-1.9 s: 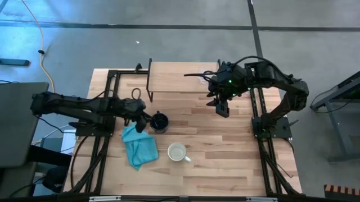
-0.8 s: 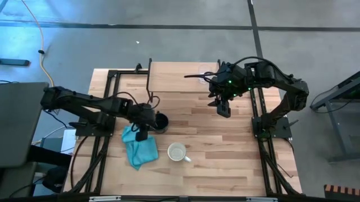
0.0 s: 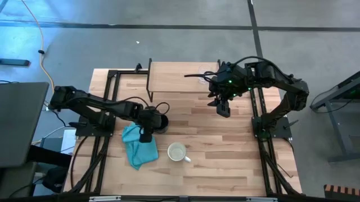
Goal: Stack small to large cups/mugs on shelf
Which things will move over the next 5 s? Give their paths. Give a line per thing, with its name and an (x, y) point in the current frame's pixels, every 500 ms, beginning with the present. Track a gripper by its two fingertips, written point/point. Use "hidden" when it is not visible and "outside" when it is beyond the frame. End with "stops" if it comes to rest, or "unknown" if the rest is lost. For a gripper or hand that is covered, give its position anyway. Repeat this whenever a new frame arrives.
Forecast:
dark blue mug: (159, 123) (161, 122) (166, 121) stops
robot's left gripper: (157, 128)/(157, 131) (161, 127)/(161, 129) (168, 124)/(169, 125) (168, 127)/(168, 127) (169, 127)/(169, 128) (169, 128)/(169, 129) (169, 129)/(169, 130) (168, 126)/(169, 132) (166, 126)/(167, 133) (165, 123)/(165, 130) (163, 115)/(163, 122)

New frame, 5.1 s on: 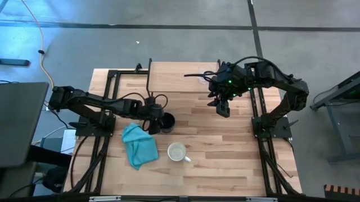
robot's left gripper: (163, 113)/(164, 120) (161, 110)/(163, 116) (162, 112)/(164, 118) (162, 113)/(164, 118) (162, 116)/(163, 118) (162, 116)/(163, 116) (160, 113)/(161, 113) (161, 113)/(162, 114) (161, 112)/(165, 116) (161, 116)/(164, 121) (160, 114)/(162, 121)

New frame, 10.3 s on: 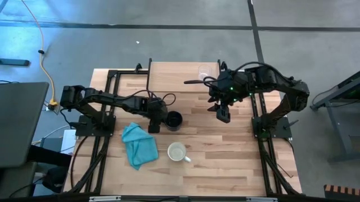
dark blue mug: (173, 121) (173, 121) (173, 120) (173, 117) (171, 112) (170, 113) stops
robot's left gripper: (164, 116)/(163, 121) (165, 116)/(165, 121) (165, 117)/(164, 121) (164, 118)/(164, 119) (164, 115)/(164, 117) (162, 118)/(163, 119) (163, 120)/(164, 122) (162, 123)/(163, 128) (159, 121)/(159, 126) (164, 117)/(162, 121) (165, 118)/(163, 122)

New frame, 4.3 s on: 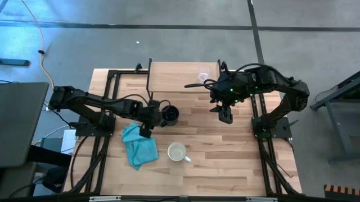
dark blue mug: (170, 116) (170, 116) (170, 116) (170, 116) (170, 115) (171, 112) (174, 106) (176, 100) (176, 95) stops
robot's left gripper: (161, 119)/(159, 123) (164, 117)/(162, 122) (167, 118)/(165, 122) (166, 118)/(164, 122) (166, 119)/(165, 120) (171, 116)/(171, 116) (173, 108)/(173, 108) (176, 103)/(176, 103) (175, 97)/(175, 97) (174, 93)/(174, 93) (176, 91)/(176, 91)

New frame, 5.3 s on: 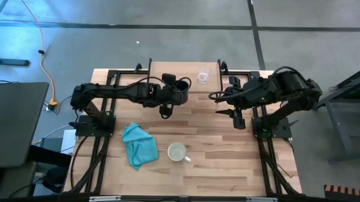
dark blue mug: (179, 93) (179, 94) (179, 97) (179, 95) (183, 87) (181, 77) (180, 75) stops
robot's left gripper: (176, 90)/(176, 90) (177, 93)/(177, 93) (177, 96)/(177, 96) (177, 95)/(177, 95) (179, 87)/(179, 87) (180, 79)/(180, 79) stops

